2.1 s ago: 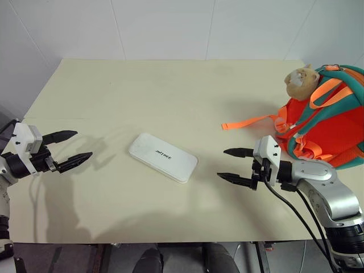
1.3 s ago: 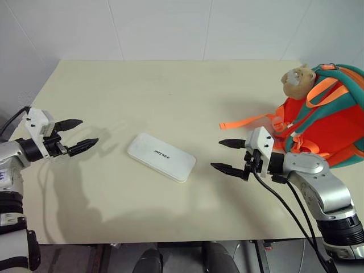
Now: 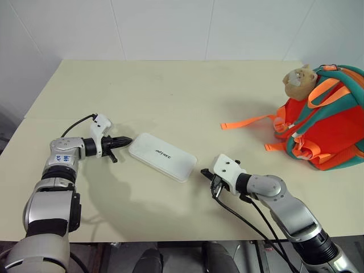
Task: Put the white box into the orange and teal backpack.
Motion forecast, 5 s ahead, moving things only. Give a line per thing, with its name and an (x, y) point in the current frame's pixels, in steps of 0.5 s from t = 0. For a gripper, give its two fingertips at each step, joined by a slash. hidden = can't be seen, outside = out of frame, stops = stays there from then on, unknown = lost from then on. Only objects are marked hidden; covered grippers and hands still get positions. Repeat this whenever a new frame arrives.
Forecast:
white box: (163, 158) (163, 159) (165, 162) (175, 171) stops
left gripper: (132, 139)/(133, 141) (134, 141)/(134, 143) (133, 151)/(133, 154) (139, 166)/(139, 168) (141, 166)/(141, 168) (142, 165)/(142, 168) (136, 161)/(139, 165) (125, 151)/(133, 159) (118, 145)/(129, 155) (126, 153)/(134, 159) (135, 165)/(141, 169)
right gripper: (201, 170)/(201, 172) (194, 168)/(193, 170) (200, 166)/(199, 168) (211, 168)/(210, 170) (212, 170)/(212, 173) (213, 173)/(213, 175) (216, 172)/(214, 178) (224, 164)/(220, 179) (230, 157)/(224, 179) (227, 152)/(219, 174) (217, 156)/(210, 178)

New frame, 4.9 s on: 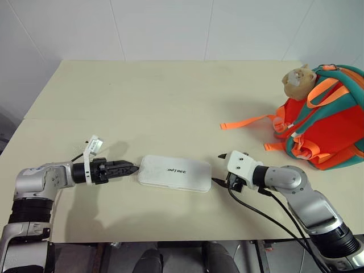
white box: (175, 173) (172, 171) (172, 171) (173, 169) (174, 166) (174, 161) (169, 149) (167, 141) (167, 142) (167, 139) (167, 139)
left gripper: (134, 164)/(139, 168) (142, 168)/(150, 169) (143, 169)/(151, 170) (145, 166)/(151, 168) (148, 161)/(155, 161) (148, 155)/(155, 154) (143, 145)/(150, 143) (139, 139)/(144, 138) (138, 142)/(143, 141) (136, 140)/(141, 138) (135, 139)/(140, 138)
right gripper: (218, 156)/(211, 178) (213, 156)/(208, 179) (213, 157)/(208, 179) (213, 157)/(208, 179) (214, 157)/(209, 179) (215, 157)/(209, 178) (219, 155)/(211, 176) (230, 146)/(219, 167) (256, 135)/(237, 149) (287, 129)/(263, 134) (303, 124)/(278, 126)

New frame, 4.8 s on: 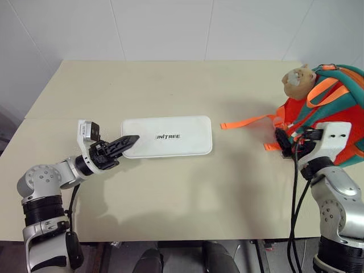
white box: (167, 137) (167, 141) (167, 145) (166, 147) (165, 148) (164, 147) (153, 142) (138, 135) (126, 127) (119, 120) (116, 113)
orange and teal backpack: (329, 118) (328, 116) (328, 113) (328, 113) (326, 114) (322, 114) (308, 113) (291, 114) (243, 130) (226, 142) (226, 141)
tan plush keychain: (300, 83) (299, 81) (298, 79) (297, 78) (295, 80) (288, 80) (267, 86) (238, 94) (193, 121) (176, 146) (178, 146)
left gripper: (135, 138)/(139, 136) (136, 141)/(141, 140) (137, 144)/(142, 143) (136, 146)/(141, 145) (135, 147)/(141, 146) (134, 146)/(139, 144) (124, 141)/(129, 140) (110, 136)/(115, 134) (98, 128)/(103, 126) (89, 120)/(94, 120) (83, 111)/(89, 114)
right gripper: (301, 127)/(276, 128) (305, 121)/(280, 122) (308, 115)/(284, 116) (307, 111)/(284, 110) (302, 106)/(287, 106) (289, 102)/(280, 103) (264, 107)/(256, 108) (235, 114)/(229, 118) (208, 144)/(205, 150) (201, 170)/(202, 178) (204, 171)/(205, 178)

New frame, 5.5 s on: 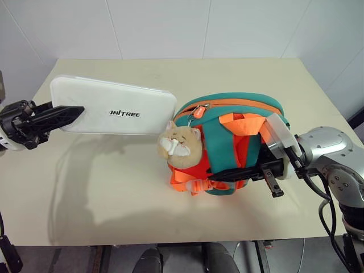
white box: (113, 107) (120, 105) (121, 104) (111, 97) (112, 93) (132, 96) (163, 116) (184, 126) hidden hidden hidden
orange and teal backpack: (226, 140) (226, 139) (225, 138) (223, 135) (222, 134) (224, 133) (223, 132) (222, 131) (222, 130) (221, 129) (217, 130)
tan plush keychain: (180, 146) (181, 143) (182, 144) (180, 143) (178, 142) (178, 135) (178, 139) (177, 138) (175, 135) (171, 137) (168, 138)
left gripper: (77, 102)/(85, 109) (83, 97)/(92, 108) (86, 90)/(95, 108) (76, 78)/(85, 101) (76, 73)/(85, 97) (100, 77)/(108, 99) (133, 97)/(139, 116) (159, 107)/(164, 123) (188, 119)/(191, 132) (197, 122)/(201, 140) (185, 114)/(192, 137)
right gripper: (207, 171)/(208, 178) (205, 167)/(205, 173) (202, 164)/(203, 170) (200, 161)/(201, 167) (199, 160)/(200, 166) (197, 158)/(198, 165) (196, 159)/(197, 164) (195, 158)/(196, 163) stops

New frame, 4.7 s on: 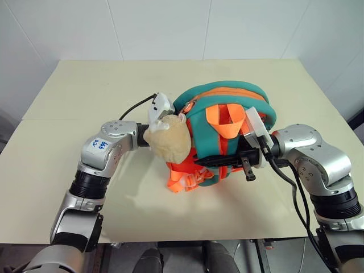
orange and teal backpack: (220, 130) (214, 130) (214, 130) (214, 131) (213, 131) (213, 130) (213, 130) (210, 130) (207, 132) stops
tan plush keychain: (168, 138) (167, 137) (169, 138) (171, 139) (171, 139) (172, 137) (171, 131) (160, 135) (146, 148) (133, 160) (138, 161)
left gripper: (195, 119)/(200, 142) (179, 110)/(187, 134) (139, 96)/(149, 126) (134, 91)/(151, 128) (154, 115)/(172, 149) (170, 118)/(186, 149) (168, 118)/(182, 137) (155, 124)/(168, 140) (143, 137)/(153, 152) (130, 150)/(137, 164) (121, 144)/(131, 161)
right gripper: (193, 156)/(194, 162) (193, 156)/(194, 162) (193, 157)/(194, 163) (194, 157)/(195, 163) (193, 157)/(194, 162) (191, 156)/(192, 161) (191, 156)/(192, 161) (192, 157)/(193, 163) (194, 158)/(194, 164) (195, 159)/(196, 164) (210, 156)/(210, 168)

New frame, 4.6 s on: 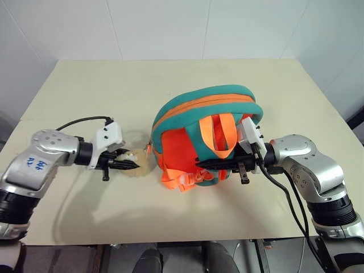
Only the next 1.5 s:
tan plush keychain: (135, 162) (139, 161) (142, 160) (144, 160)
left gripper: (133, 151)/(140, 166) (119, 142)/(129, 160) (105, 133)/(117, 153) (87, 126)/(101, 149)
right gripper: (195, 159)/(196, 164) (214, 156)/(213, 168) (233, 152)/(231, 172) (262, 151)/(259, 173)

